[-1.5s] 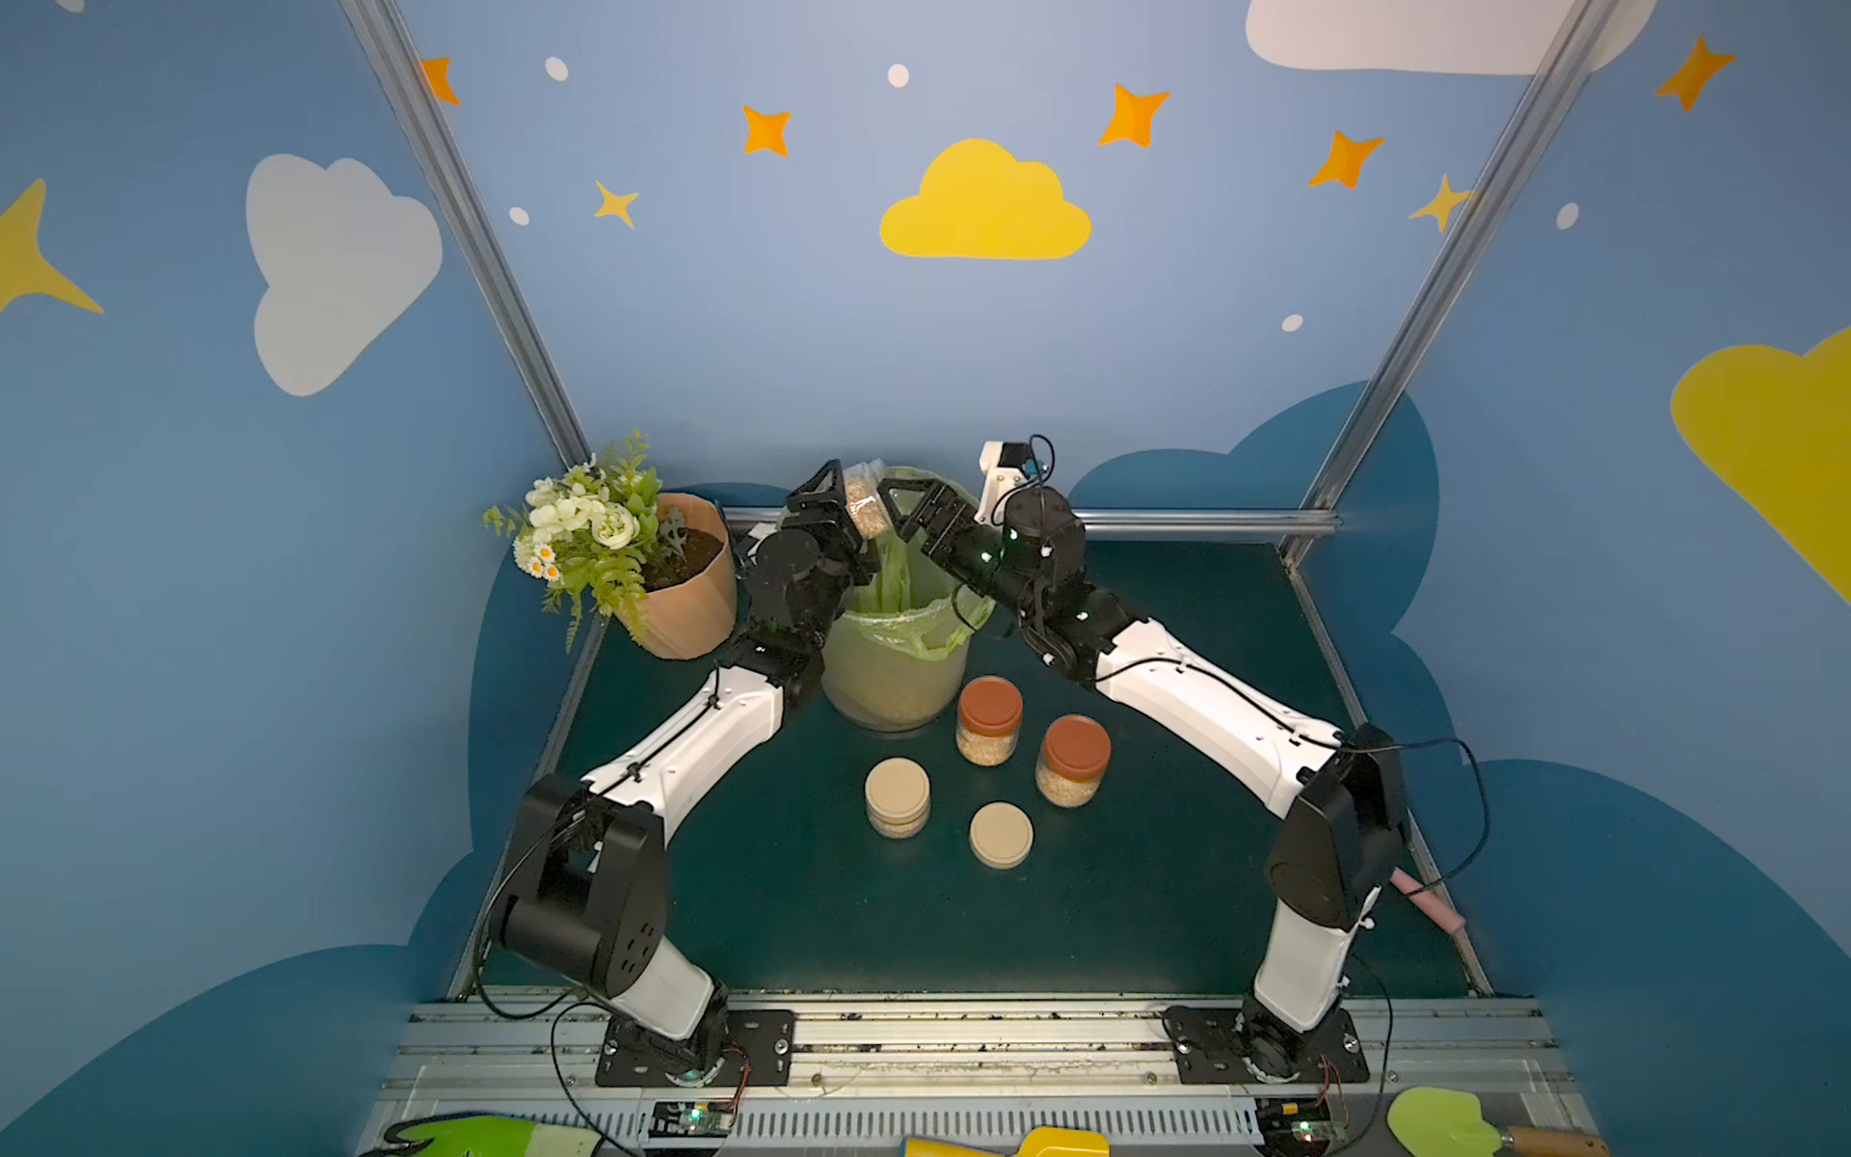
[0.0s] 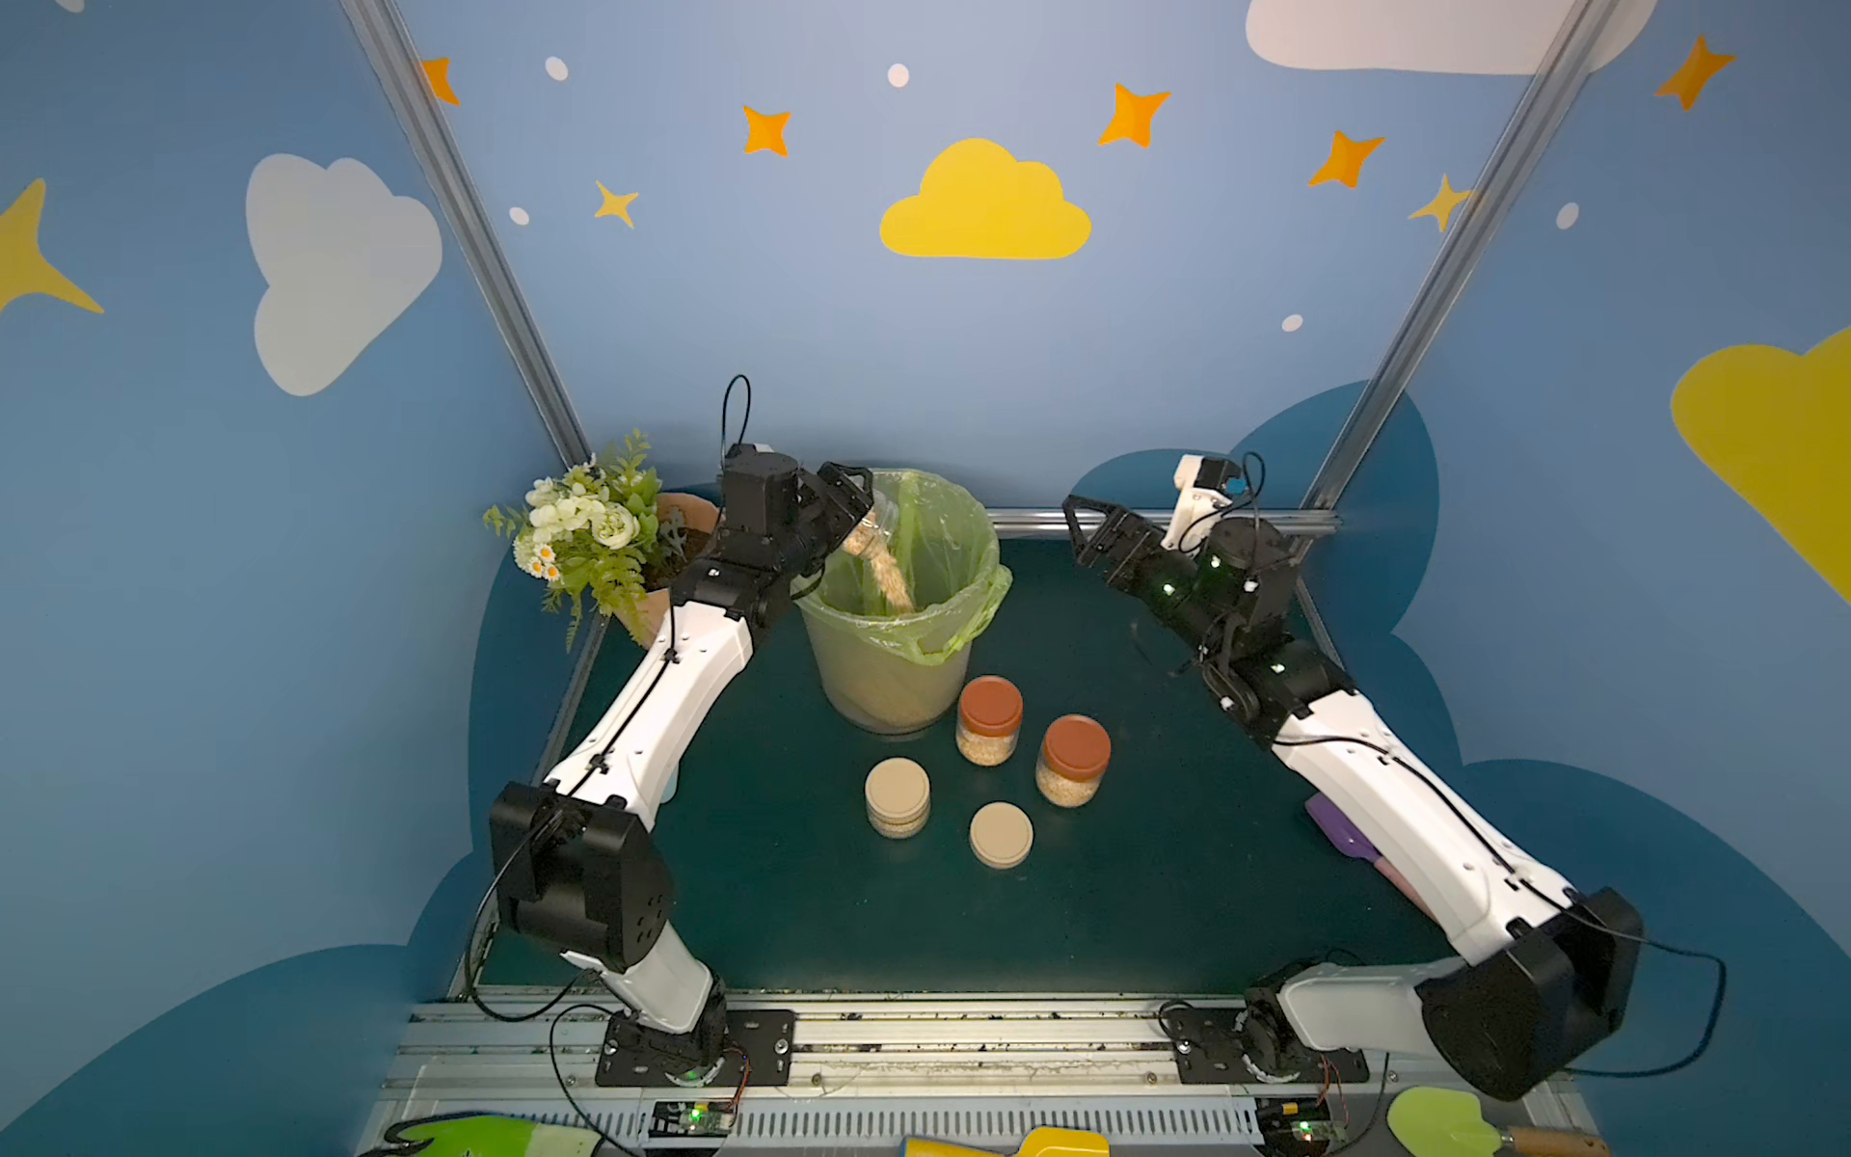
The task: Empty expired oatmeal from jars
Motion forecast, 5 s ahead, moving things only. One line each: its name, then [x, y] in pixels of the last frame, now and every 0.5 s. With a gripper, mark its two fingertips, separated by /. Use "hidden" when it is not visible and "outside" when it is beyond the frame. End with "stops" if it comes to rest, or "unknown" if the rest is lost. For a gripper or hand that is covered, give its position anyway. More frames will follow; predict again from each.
clear glass oatmeal jar: [853, 512] [870, 521] [887, 530] [901, 537] [904, 539] [865, 521] [873, 494] [899, 481] [921, 489] [932, 501] [941, 503]
left gripper: [868, 471]/[856, 524] [893, 490]/[884, 539] [918, 508]/[911, 555] [933, 518]/[927, 564] [935, 521]/[929, 567] [891, 498]/[889, 544] [873, 453]/[876, 513] [877, 429]/[884, 502] [895, 444]/[905, 515] [904, 455]/[920, 525] [914, 456]/[928, 525]
right gripper: [1067, 498]/[1082, 555] [1078, 525]/[1091, 575] [1088, 553]/[1100, 595] [1077, 560]/[1090, 602] [1061, 561]/[1076, 604] [1047, 558]/[1062, 602] [999, 545]/[1022, 594] [946, 517]/[978, 574] [920, 479]/[950, 541] [914, 465]/[943, 532] [922, 460]/[948, 529]

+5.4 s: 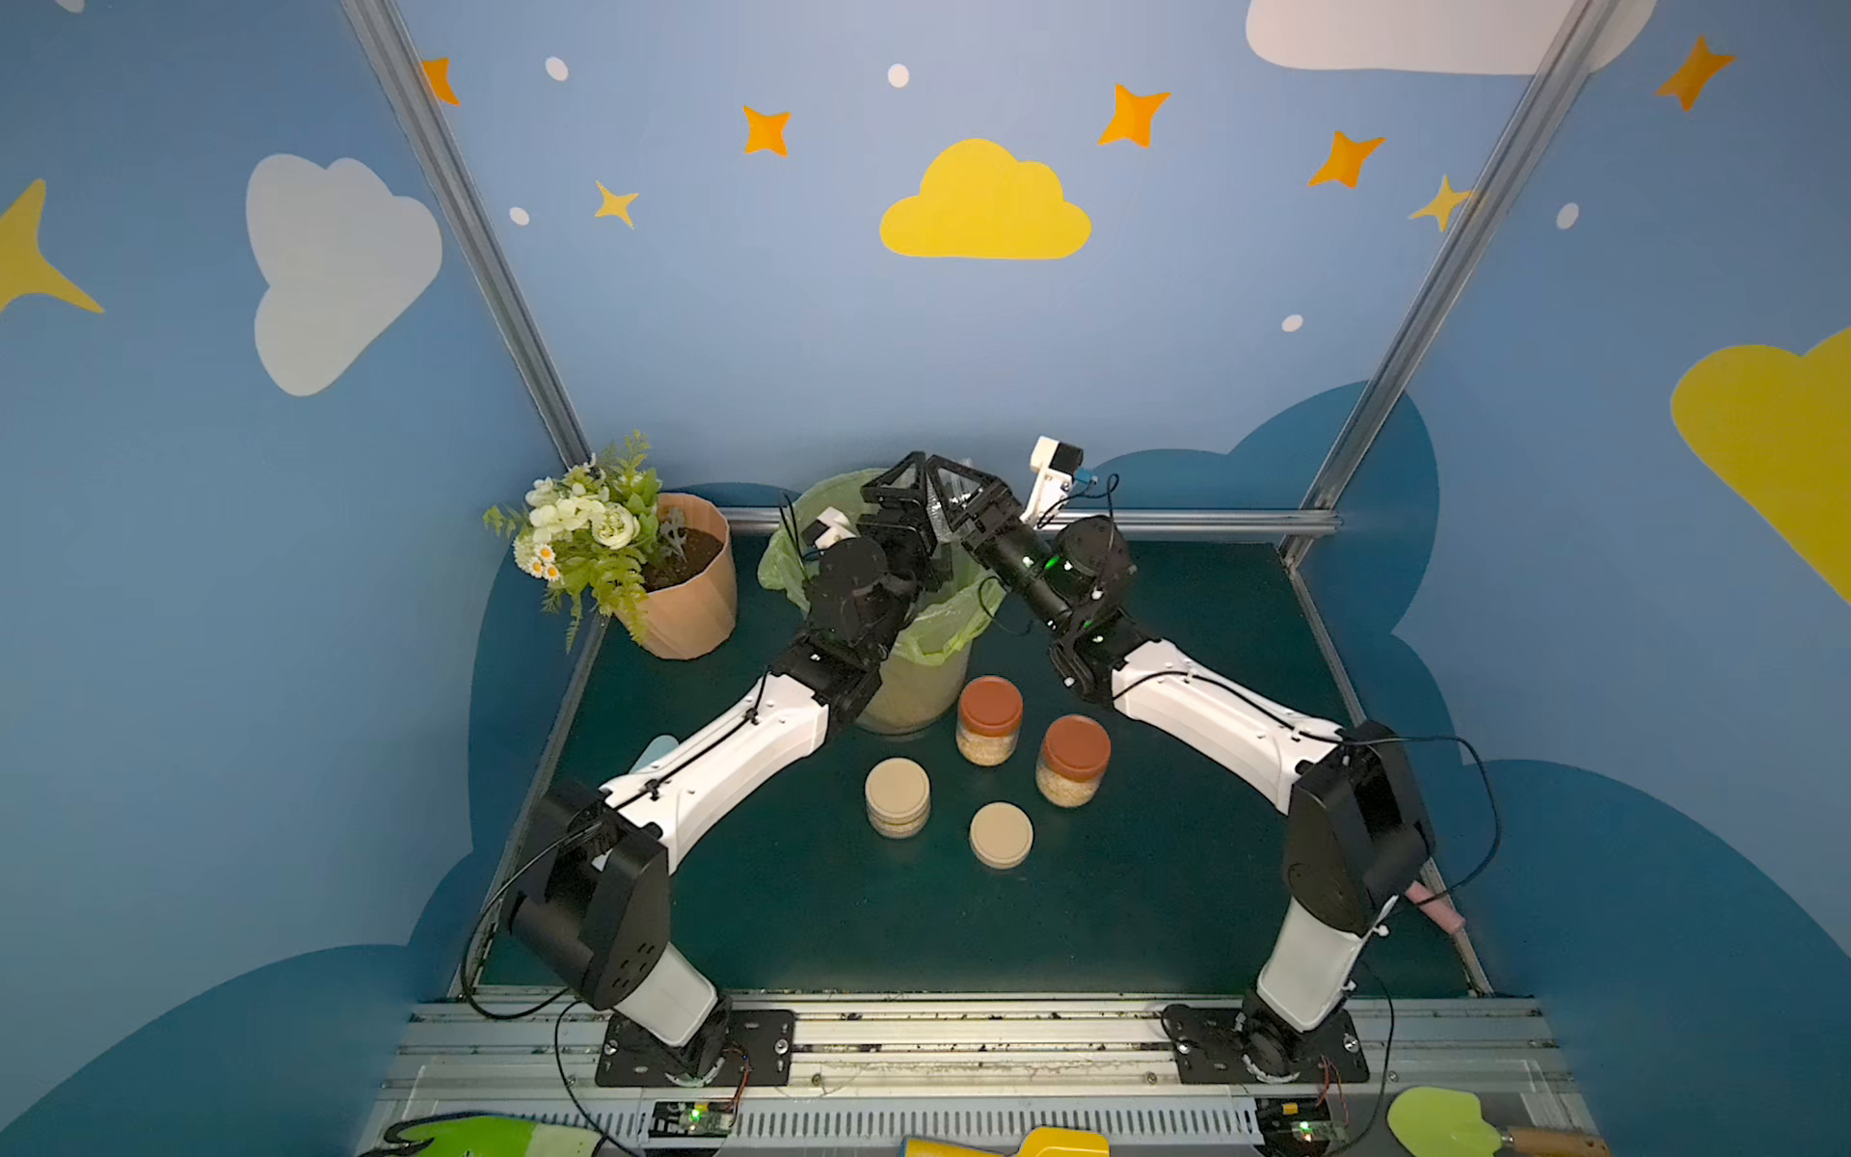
clear glass oatmeal jar: [949, 503] [972, 506] [1015, 547] [987, 659] [960, 771] [941, 846] stops
left gripper: [923, 454]/[934, 524] [946, 445]/[949, 518] [937, 434]/[937, 515] [877, 544]/[887, 608] [817, 654]/[837, 702] [780, 725]/[806, 766] [778, 735]/[804, 781] stops
right gripper: [931, 457]/[954, 526] [952, 466]/[972, 535] [995, 512]/[1018, 581] [965, 632]/[987, 695] [935, 752]/[956, 808] [915, 832]/[937, 882] [909, 848]/[936, 894] [899, 848]/[931, 897] [897, 848]/[931, 902] [897, 847]/[933, 907] [899, 830]/[937, 884]

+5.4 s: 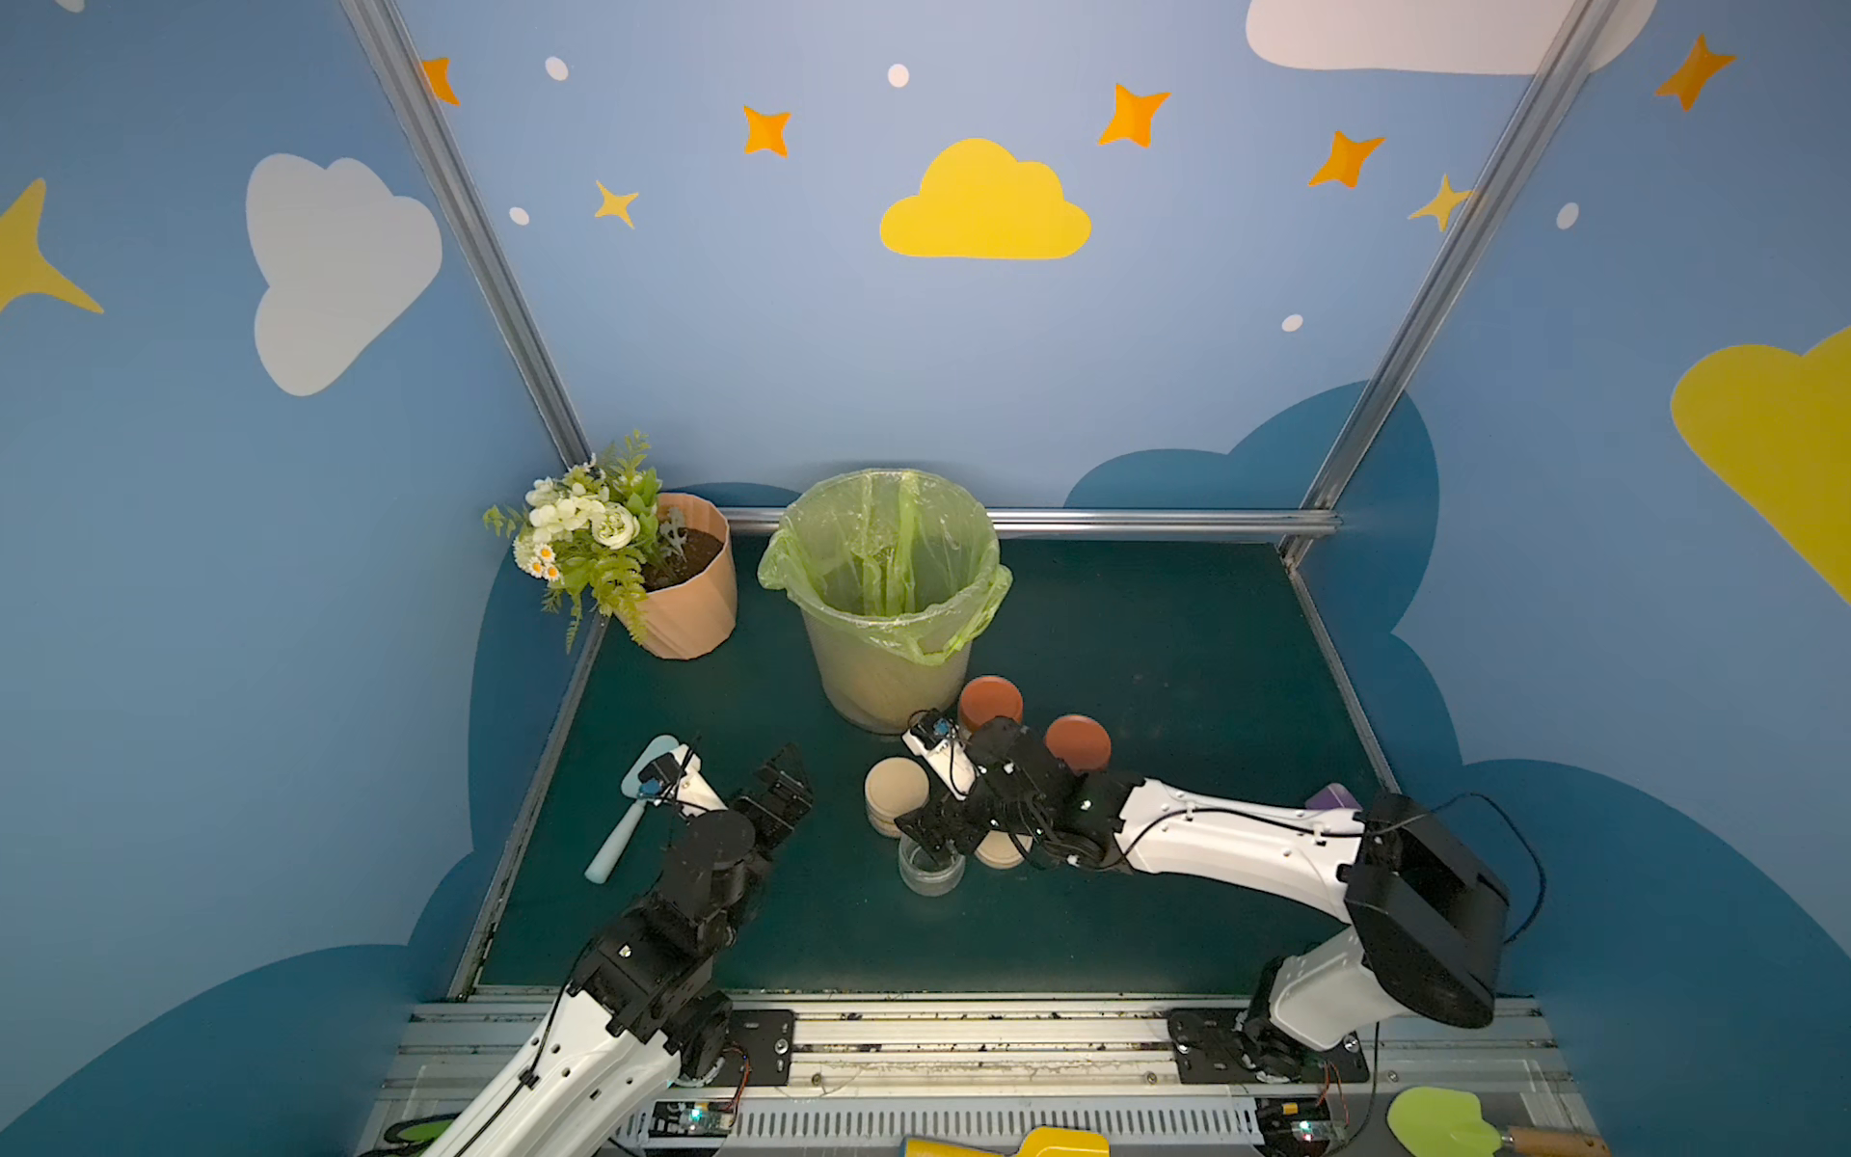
clear glass oatmeal jar: [897, 801] [897, 801] [899, 798] [900, 795] [902, 793] [923, 735] [1024, 714] stops
beige jar lid: [897, 787] [897, 787] [899, 784] [900, 781] [902, 778] [928, 717] [1035, 694] stops
left gripper: [787, 743]/[813, 787] [790, 746]/[813, 790] [791, 746]/[814, 791] [791, 746]/[815, 792] [792, 746]/[816, 793] [853, 729]/[856, 787] [949, 743]/[911, 801] [1009, 725]/[983, 789] [1053, 674]/[1056, 758] stops
right gripper: [899, 816]/[937, 862] [876, 804]/[911, 848] [875, 799]/[909, 841] [874, 794]/[907, 834] [873, 790]/[905, 827] [891, 738]/[928, 775] [992, 706]/[1035, 752] [1007, 704]/[1053, 746] stops

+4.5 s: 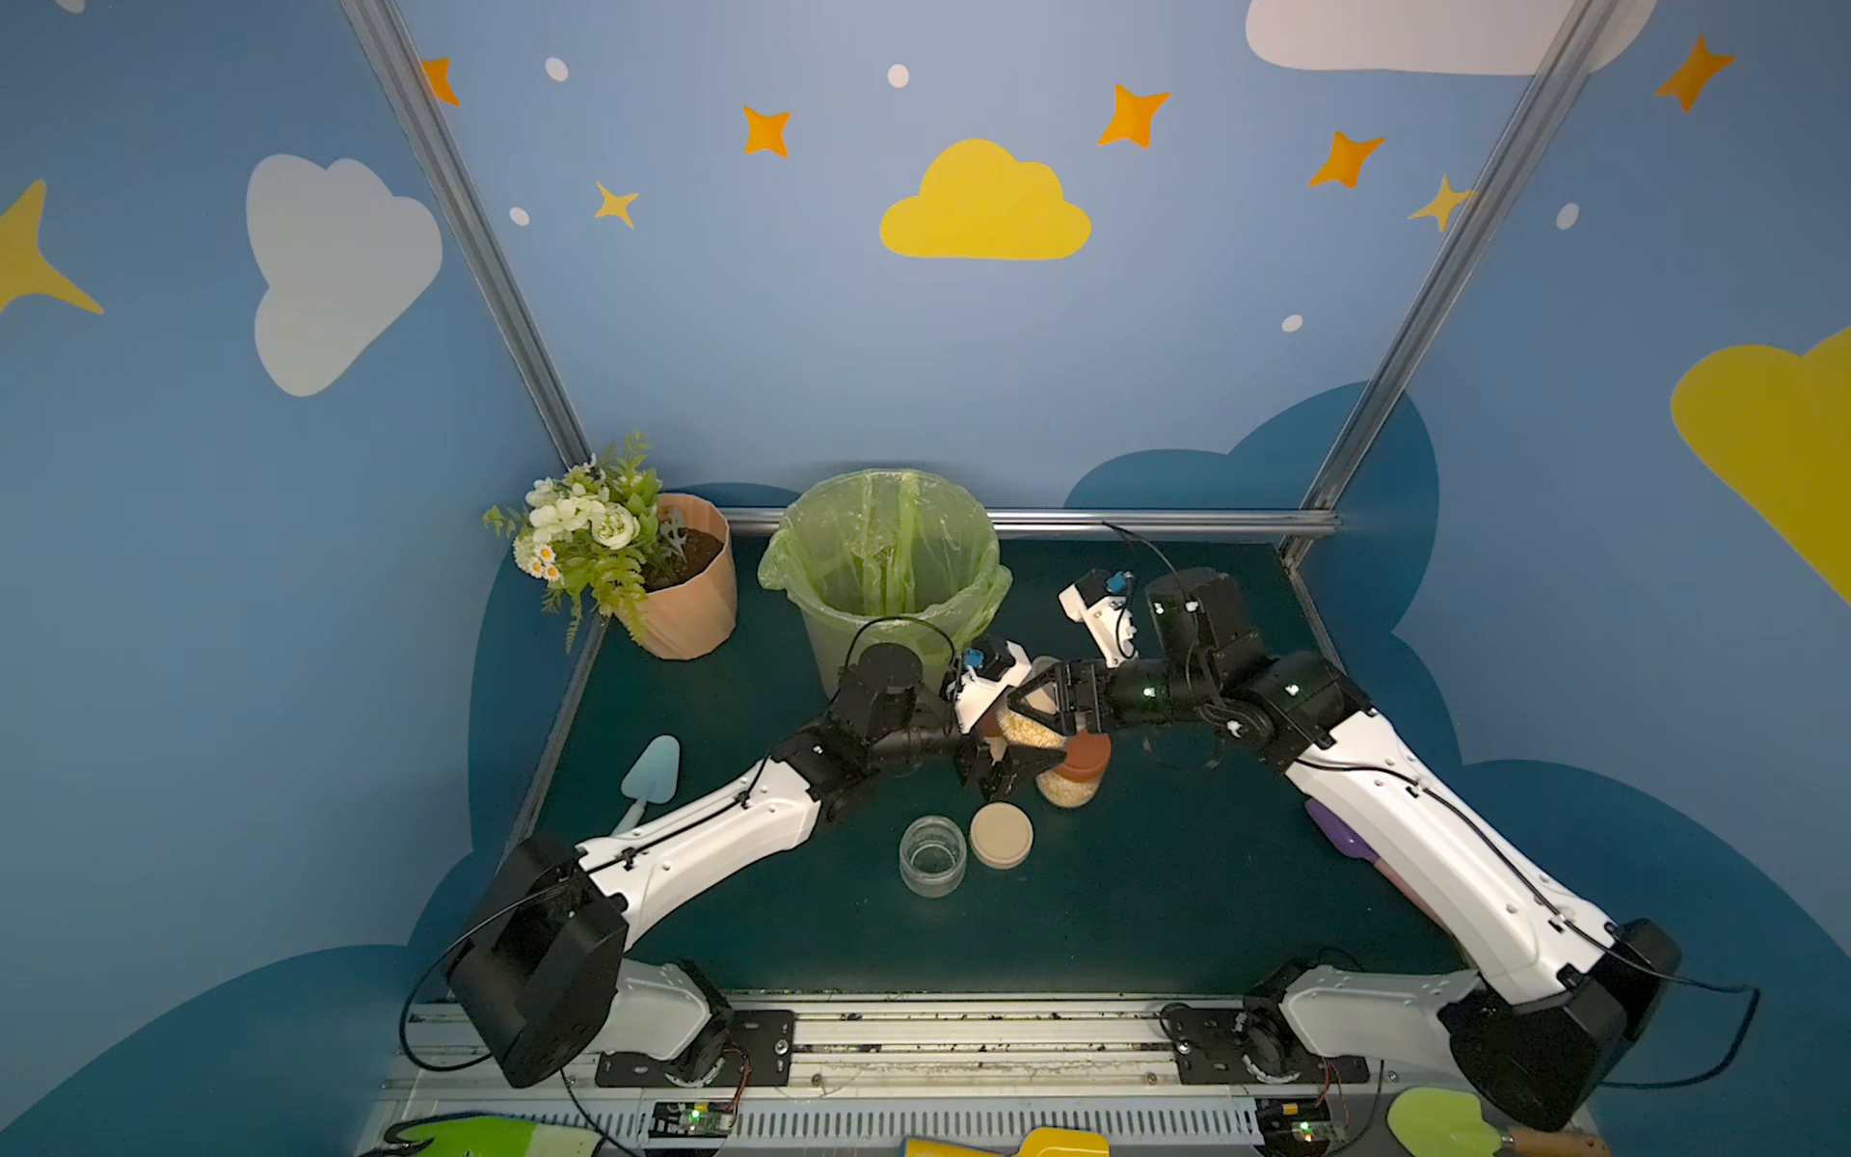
left gripper: [1059, 671]/[1064, 755] [1056, 671]/[1067, 752] [1045, 671]/[1064, 741] [1029, 662]/[1059, 724] [1023, 652]/[1059, 716] [1019, 657]/[1050, 724] [1022, 659]/[1053, 726] [1027, 659]/[1058, 726] [1028, 661]/[1069, 729] [1021, 666]/[1077, 745] [1021, 668]/[1081, 747]
right gripper: [1009, 697]/[1059, 735] [1009, 694]/[1059, 732] [1010, 692]/[1060, 727] [1020, 693]/[1067, 724] [1058, 673]/[1096, 716] [1074, 614]/[1122, 665] [1039, 632]/[1096, 677] [1020, 651]/[1078, 691] [1028, 654]/[1057, 695] [1035, 653]/[1037, 713] [1048, 649]/[1034, 724]

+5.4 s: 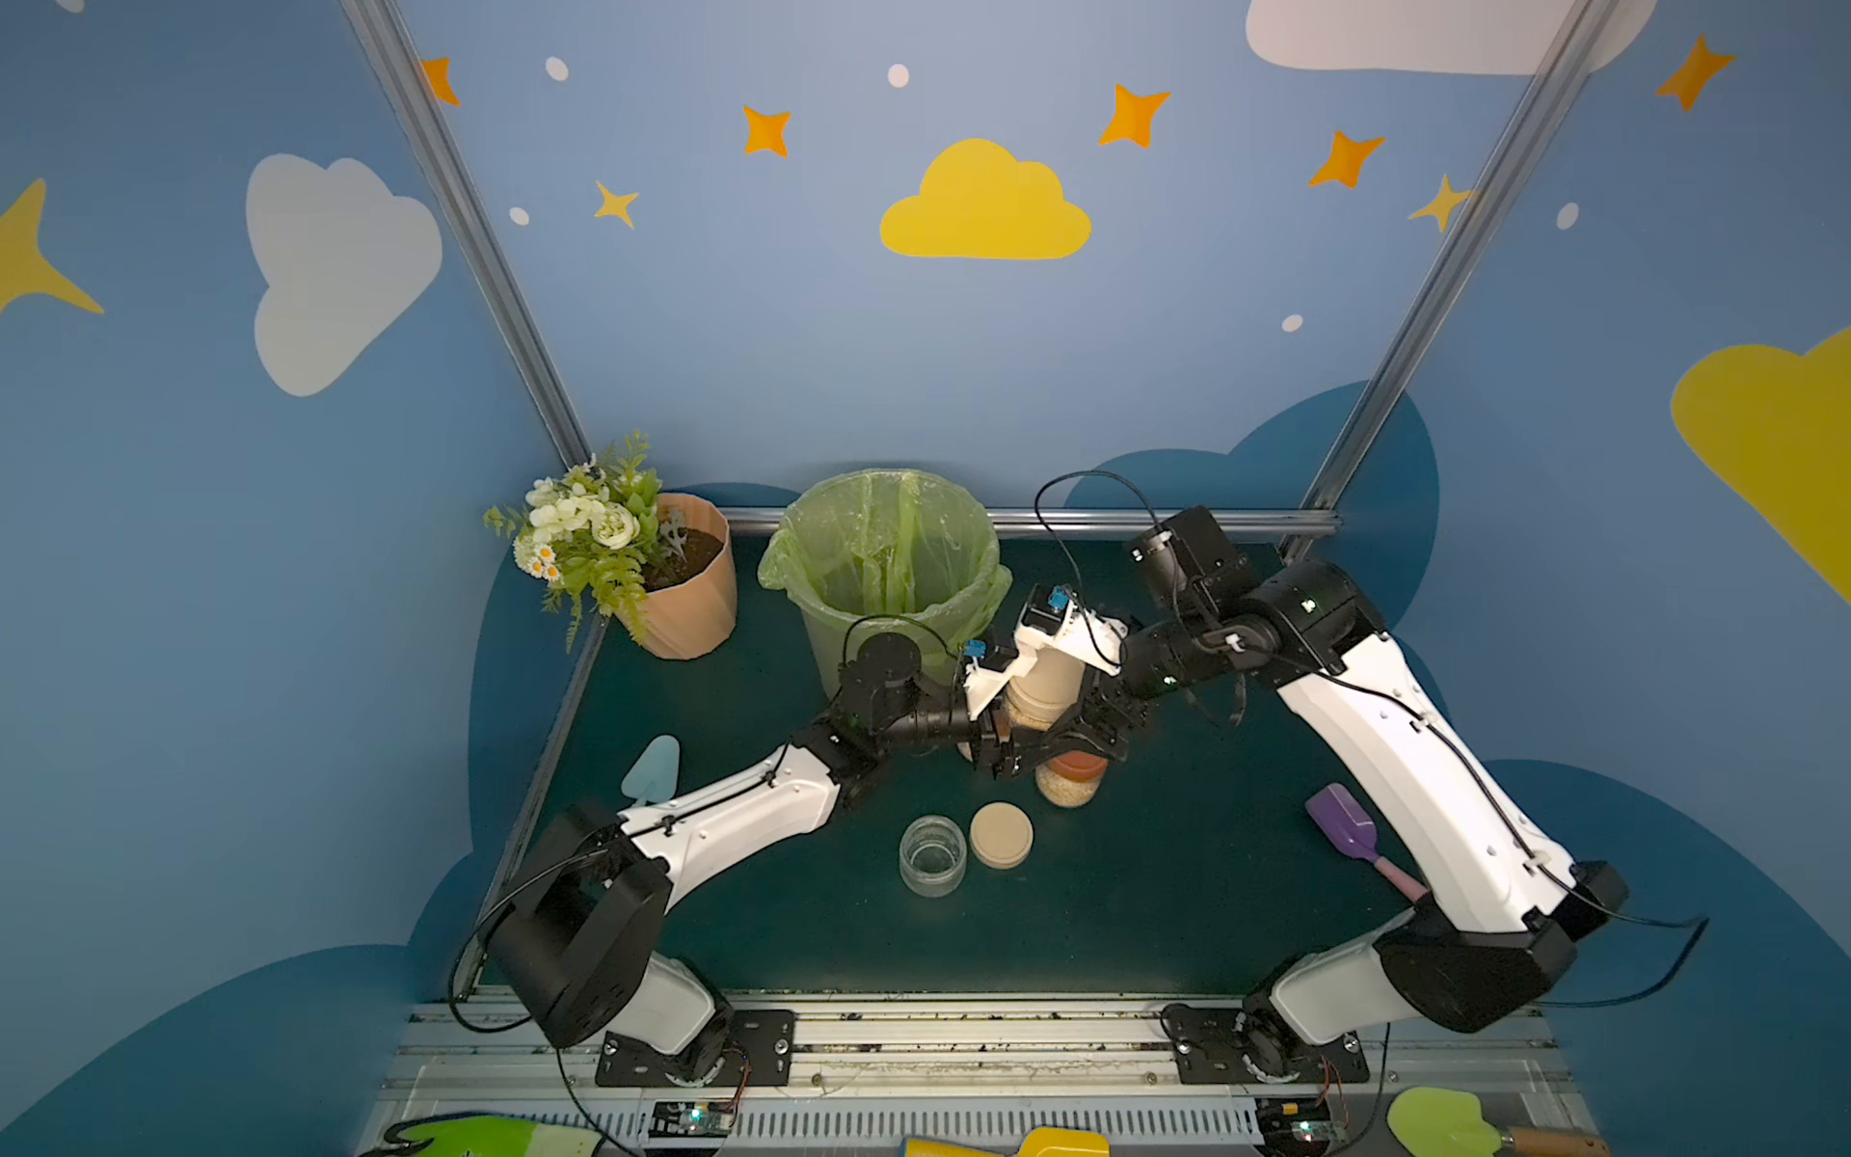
clear glass oatmeal jar: [1038, 691] [1036, 684] [1022, 678] [1020, 684] [1021, 688] [1021, 691] [1021, 706] [1008, 692] stops
beige jar lid: [1047, 671] [1045, 666] [1033, 665] [1032, 675] [1032, 680] [1035, 686] [1032, 697] [1020, 679] stops
left gripper: [1021, 665]/[1076, 740] [1014, 656]/[1074, 731] [996, 647]/[1034, 727] [992, 652]/[1026, 726] [992, 657]/[1027, 729] [995, 659]/[1027, 732] [998, 671]/[1027, 743] [987, 658]/[1024, 731] [975, 646]/[1021, 718] stops
right gripper: [1061, 654]/[1038, 738] [1095, 690]/[1118, 735] [1083, 648]/[1111, 681] [1049, 627]/[1100, 677] [1012, 642]/[1076, 694] [1004, 657]/[1070, 703] [1004, 668]/[1064, 714] [1012, 654]/[1036, 703] [1020, 640]/[1008, 692] [1029, 631]/[1014, 677] [1043, 622]/[1026, 663]

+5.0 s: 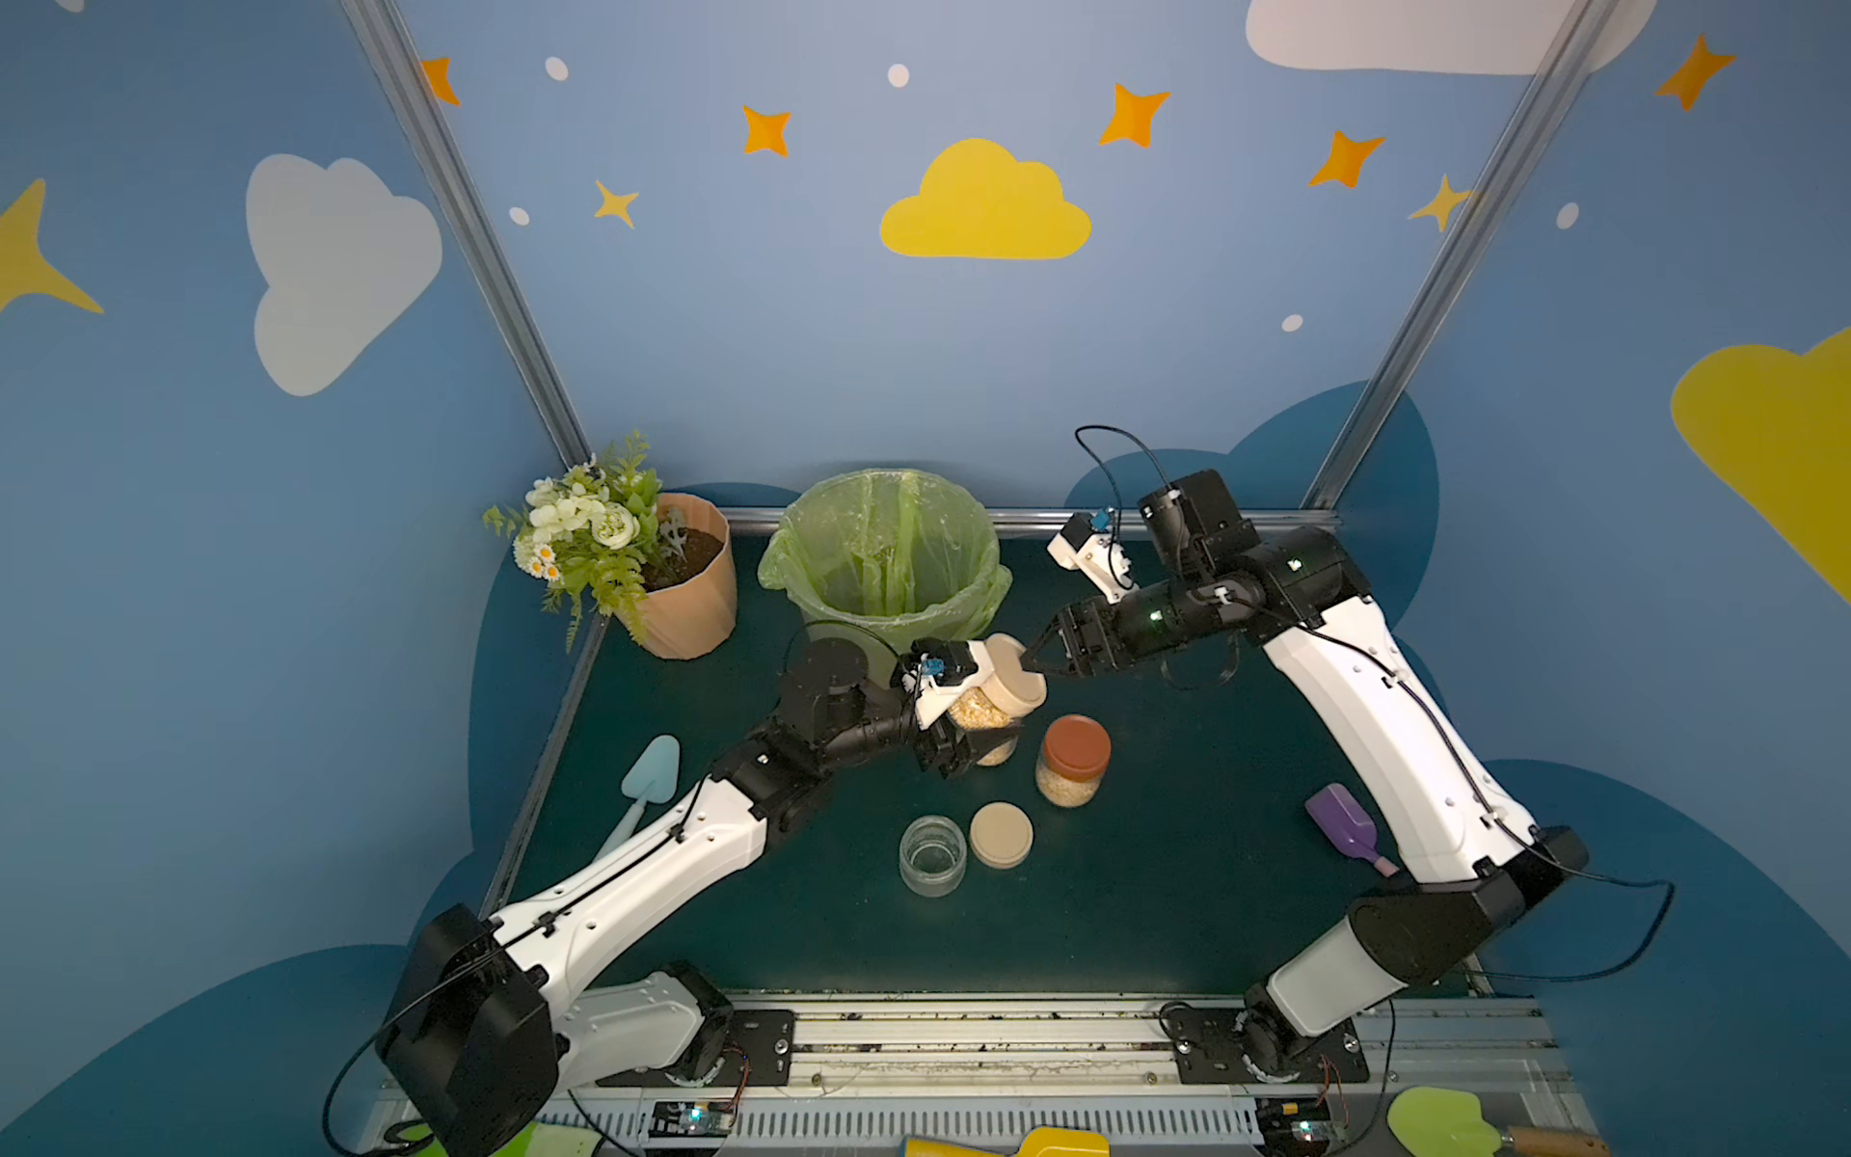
clear glass oatmeal jar: [995, 688] [997, 686] [998, 686] [994, 686] [990, 687] [987, 694] [983, 702] [945, 716] [868, 737] [791, 758] [771, 767]
beige jar lid: [1012, 671] [1014, 667] [1015, 663] [1009, 662] [1005, 664] [1003, 671] [1001, 678] [987, 692] [958, 712] [929, 732] [882, 752]
left gripper: [972, 654]/[1021, 729] [972, 652]/[1023, 722] [972, 651]/[1026, 720] [970, 653]/[1025, 720] [967, 656]/[1022, 724] [963, 664]/[1017, 736] [957, 674]/[1010, 750] [917, 694]/[975, 760] [837, 724]/[909, 764] [757, 754]/[842, 769] [735, 761]/[821, 773]
right gripper: [1044, 622]/[1027, 662] [1031, 613]/[1033, 647] [1002, 632]/[1018, 663] [985, 642]/[1004, 680] [989, 642]/[987, 686] [994, 645]/[987, 699] [996, 649]/[996, 715] [986, 661]/[985, 730] [960, 683]/[950, 744] [935, 706]/[916, 759] [882, 726]/[865, 775]

